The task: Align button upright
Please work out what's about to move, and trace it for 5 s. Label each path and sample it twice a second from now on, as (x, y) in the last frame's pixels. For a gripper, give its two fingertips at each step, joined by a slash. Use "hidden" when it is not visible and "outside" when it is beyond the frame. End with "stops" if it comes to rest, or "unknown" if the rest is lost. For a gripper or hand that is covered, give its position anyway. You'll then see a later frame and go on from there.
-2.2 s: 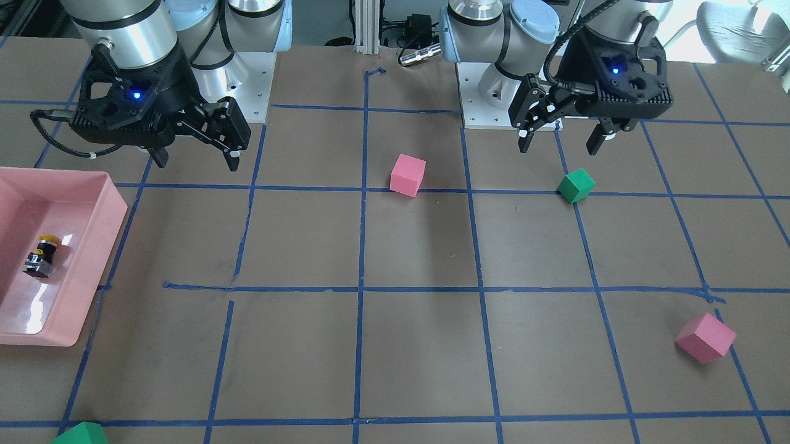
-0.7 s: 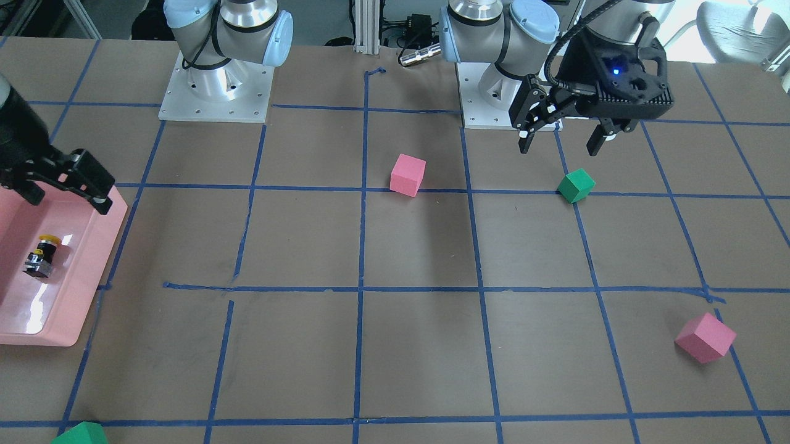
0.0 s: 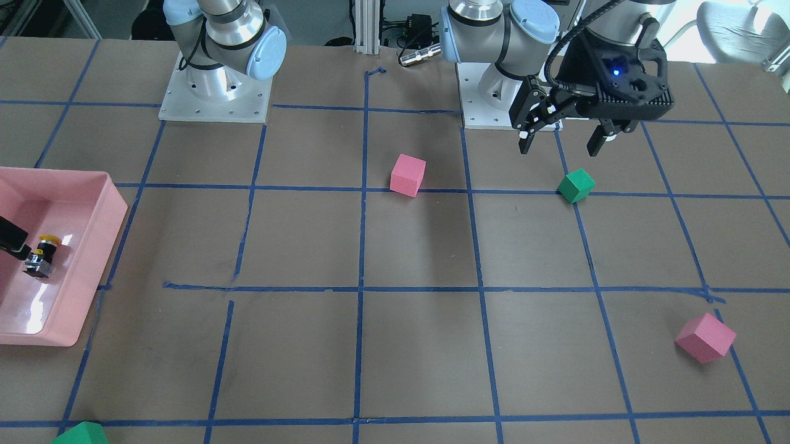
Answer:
robot's right gripper: (26, 255)/outside (42, 263)/outside (51, 265)/(5, 259) (52, 265)/(6, 259) (56, 268)/(10, 261) (55, 275)/(10, 269) (55, 278)/(9, 273) (56, 277)/(10, 273) (63, 273)/(18, 269) (69, 269)/(26, 265) (63, 268)/(39, 266)

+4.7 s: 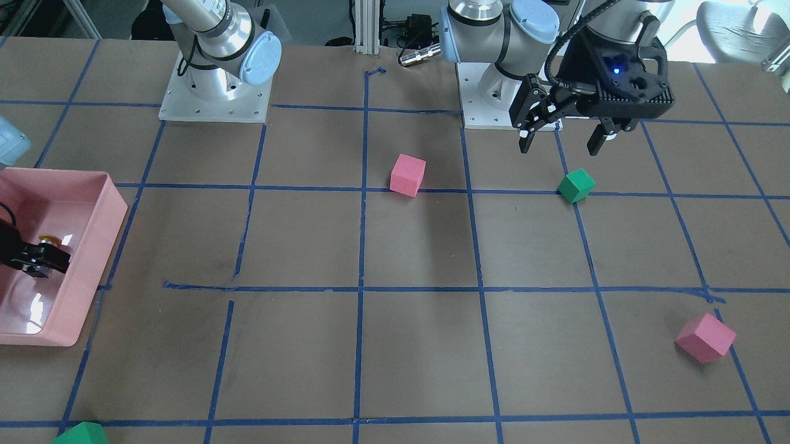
black push button with yellow cap: (42, 257) (42, 255) (47, 253) (118, 254) (189, 255) (260, 256) (329, 268) (344, 270) (356, 272) (368, 274) (369, 274)
robot's right gripper: (70, 269)/(29, 265) (59, 266)/(42, 265) (45, 266)/(28, 264) (2, 264)/outside (106, 274)/(85, 271) (283, 272)/(265, 270) (364, 285)/(347, 283) (380, 288)/(364, 287) (378, 284)/(362, 284) (378, 279)/(361, 279) (384, 274)/(354, 274)

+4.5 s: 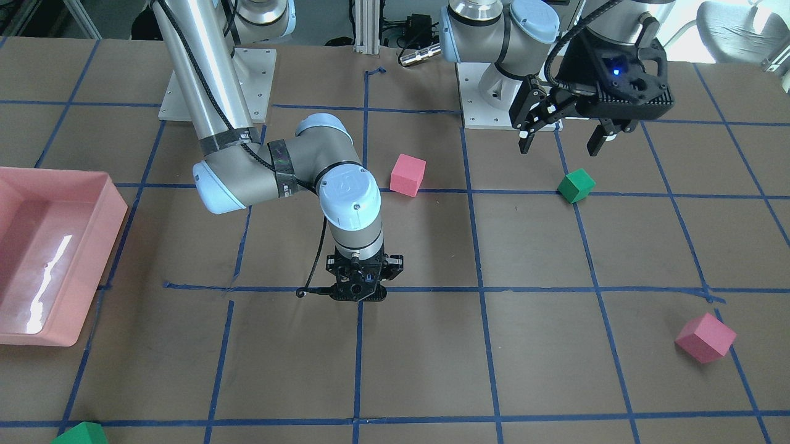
robot's left gripper: (588, 151)/(525, 150) (588, 151)/(525, 150) (589, 150)/(526, 149) (587, 150)/(525, 150) (586, 151)/(524, 151) (585, 151)/(524, 152) (585, 152)/(523, 152) (580, 153)/(519, 154) (547, 180)/(489, 182) (475, 223)/(423, 225) (432, 253)/(384, 253)
robot's right gripper: (378, 279)/(360, 279) (385, 273)/(353, 273) (357, 243)/(318, 245) (255, 199)/(208, 203) (205, 153)/(156, 155) (210, 143)/(144, 144) (215, 143)/(146, 145) (223, 143)/(156, 147) stops

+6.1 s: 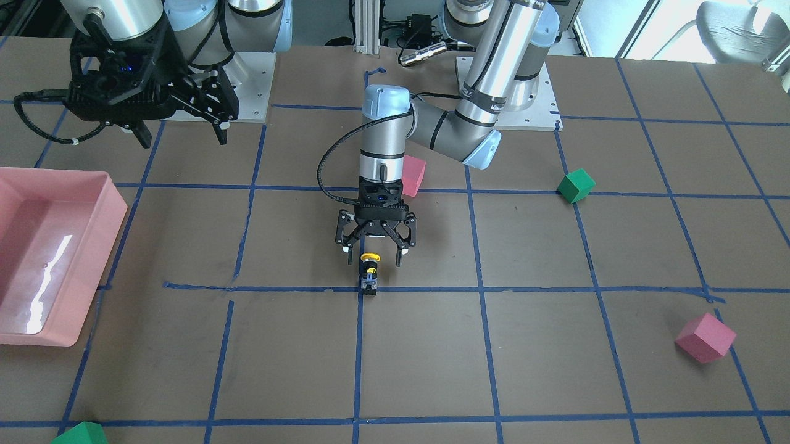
black push button with yellow cap: (369, 274) (369, 274) (372, 276) (380, 283) (390, 290) (384, 286) (370, 279) (364, 281) (357, 283) stops
robot's left gripper: (395, 266)/(353, 265) (394, 268)/(356, 266) (383, 271)/(364, 270) (383, 277)/(366, 276) (406, 284)/(389, 286) (392, 266)/(377, 273) (369, 267)/(358, 279) (361, 268)/(352, 281) (372, 258)/(349, 289) (402, 236)/(371, 268) (432, 165)/(390, 185)
robot's right gripper: (225, 146)/(157, 151) (234, 149)/(167, 155) (229, 135)/(161, 141) (229, 131)/(161, 137) stops

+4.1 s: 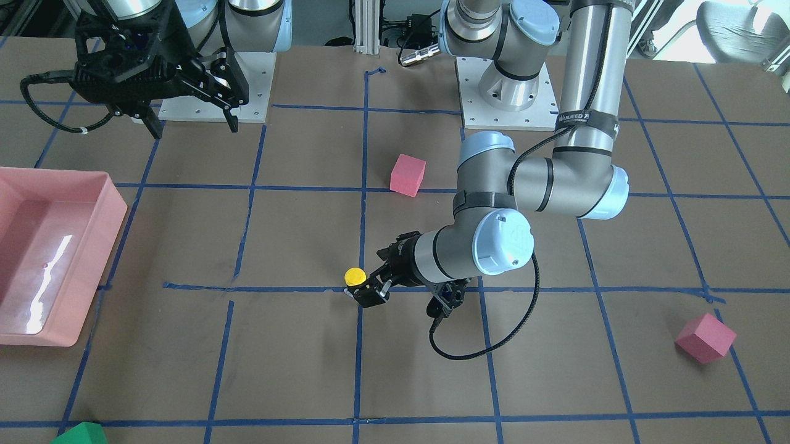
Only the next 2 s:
robot's left gripper: (379, 256)/(354, 289) (408, 219)/(374, 249) (446, 148)/(401, 162) (518, 137)/(459, 135) (572, 153)/(508, 147)

